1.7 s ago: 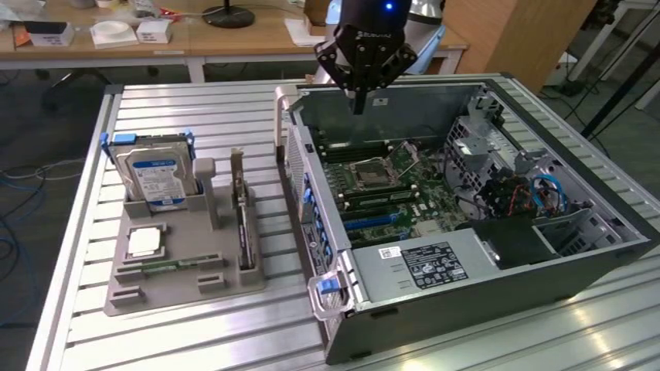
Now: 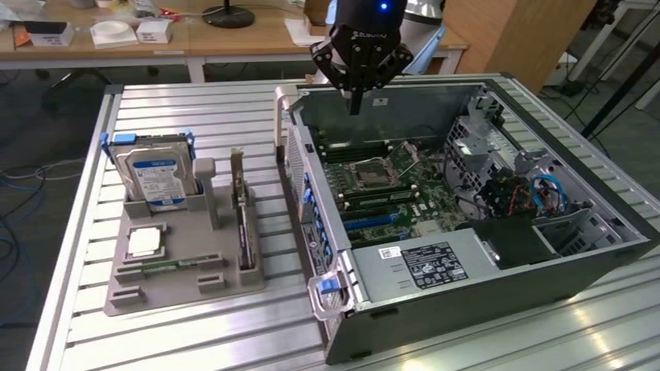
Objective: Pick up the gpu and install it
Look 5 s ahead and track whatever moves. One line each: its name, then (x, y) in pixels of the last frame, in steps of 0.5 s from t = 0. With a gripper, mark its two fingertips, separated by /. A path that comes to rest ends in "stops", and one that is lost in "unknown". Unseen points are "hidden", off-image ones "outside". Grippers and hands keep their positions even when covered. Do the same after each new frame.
gripper: (352, 111)/(351, 111) (350, 111)/(350, 111) (349, 111)/(348, 111) (347, 111)/(346, 111) (345, 112)/(345, 112) (344, 112)/(343, 112) (343, 112)/(342, 112) (341, 112)/(341, 112) (340, 112)/(339, 112) stops

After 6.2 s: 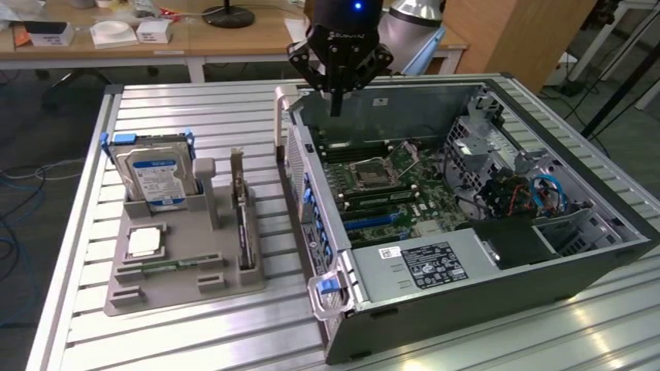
gripper: (333, 113)/(332, 113) (332, 113)/(331, 113) (330, 113)/(330, 113) (328, 113)/(328, 113) (327, 113)/(326, 113) (324, 113)/(323, 114) (320, 114)/(320, 114) (317, 114)/(317, 114) (314, 114)/(313, 114) (310, 115)/(310, 115) (307, 115)/(307, 115)

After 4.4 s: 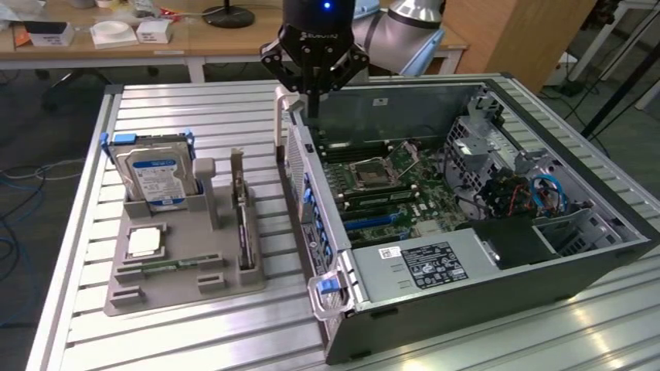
gripper: (311, 115)/(311, 115) (308, 115)/(308, 115) (305, 115)/(305, 115) (303, 115)/(303, 115) (301, 115)/(301, 115) (299, 116)/(298, 116) (296, 116)/(296, 116) (294, 116)/(293, 116) (291, 116)/(291, 116) (289, 116)/(288, 116) (286, 117)/(286, 117)

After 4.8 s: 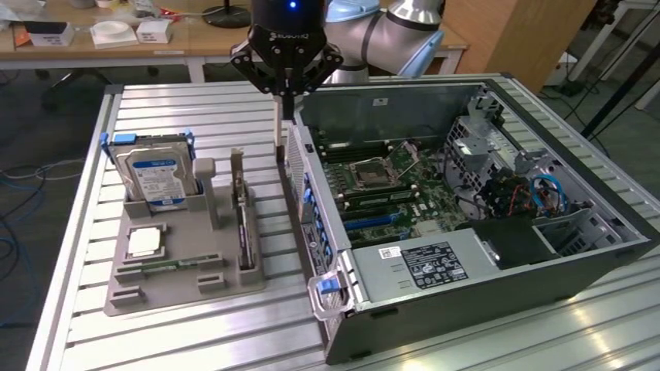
gripper: (287, 116)/(287, 117) (284, 117)/(284, 117) (281, 117)/(281, 117) (278, 117)/(278, 117) (275, 118)/(274, 118) (271, 118)/(271, 118) (268, 118)/(267, 118) (265, 118)/(264, 118) (261, 119)/(261, 119) (258, 119)/(258, 119) (255, 119)/(254, 119)

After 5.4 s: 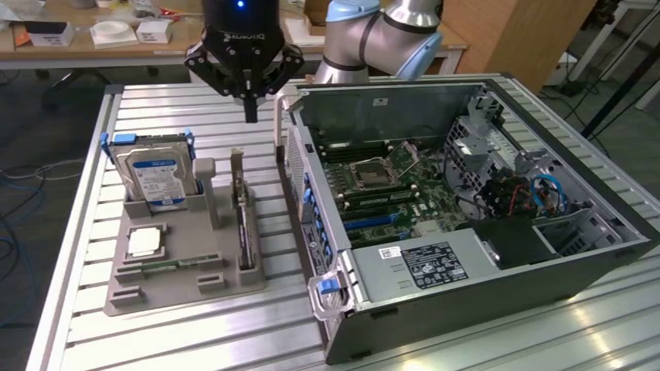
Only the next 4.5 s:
gripper: (252, 120)/(251, 120) (247, 120)/(247, 120) (244, 120)/(243, 120) (240, 121)/(239, 121) (236, 121)/(235, 121) (235, 121)/(235, 121) (240, 121)/(230, 121) (246, 120)/(224, 121) stops

